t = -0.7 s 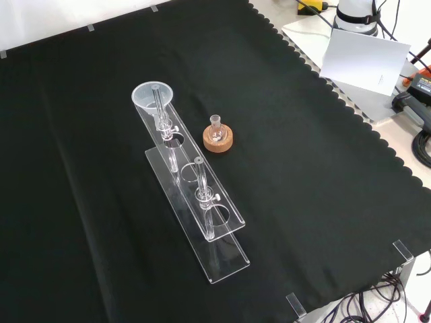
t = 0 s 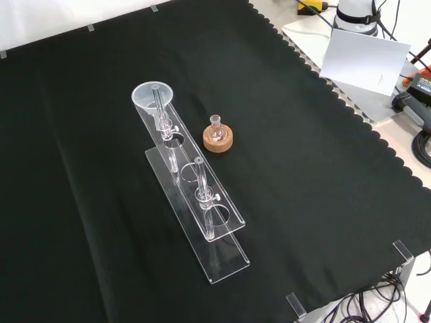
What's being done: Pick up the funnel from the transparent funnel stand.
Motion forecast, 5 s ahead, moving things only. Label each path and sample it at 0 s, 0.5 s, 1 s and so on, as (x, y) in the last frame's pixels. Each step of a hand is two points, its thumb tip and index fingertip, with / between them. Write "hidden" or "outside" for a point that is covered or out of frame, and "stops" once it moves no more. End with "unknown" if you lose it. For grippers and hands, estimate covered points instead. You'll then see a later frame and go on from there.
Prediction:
white five-fingered robot hand: outside outside outside (187, 22)/(141, 16) (185, 39)/(135, 35) (183, 69)/(126, 67) (181, 94)/(120, 94) (183, 101)/(123, 104) (184, 105)/(125, 110) (183, 107)/(127, 112) (182, 102)/(130, 106)

